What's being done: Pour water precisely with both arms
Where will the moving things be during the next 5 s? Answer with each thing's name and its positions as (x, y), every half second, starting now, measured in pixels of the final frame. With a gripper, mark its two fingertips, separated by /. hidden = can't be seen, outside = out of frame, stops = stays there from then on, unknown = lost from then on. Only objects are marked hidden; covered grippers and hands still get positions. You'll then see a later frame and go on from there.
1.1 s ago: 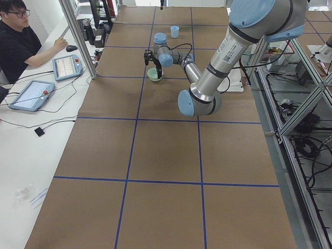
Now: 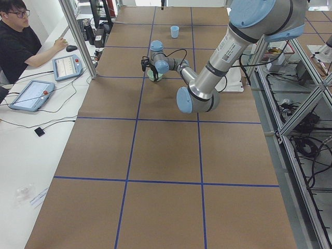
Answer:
light green bowl: (155, 75) (154, 72) (153, 72) (154, 91) (155, 111) (156, 124) (157, 128) (158, 132) (158, 133) hidden hidden
robot's left gripper: (156, 81)/(155, 78) (154, 76)/(154, 76) (154, 79)/(154, 78) (155, 104)/(155, 104) (157, 122)/(157, 122) (157, 135)/(157, 134) (156, 141)/(157, 136) (145, 151)/(149, 137) (131, 163)/(138, 148) (131, 172)/(136, 156) (127, 170)/(133, 154)

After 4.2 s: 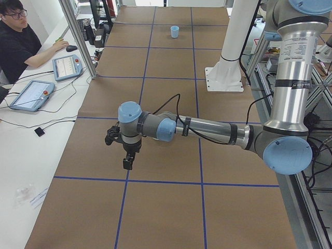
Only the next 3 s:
robot's left gripper: (130, 167)/(137, 152) (129, 172)/(135, 155) (128, 172)/(134, 156) (134, 175)/(139, 158) (140, 174)/(144, 156) stops
robot's right gripper: (166, 6)/(166, 3) (167, 4)/(168, 1) (167, 4)/(168, 1) (168, 5)/(169, 1) (169, 2)/outside (170, 0)/outside outside

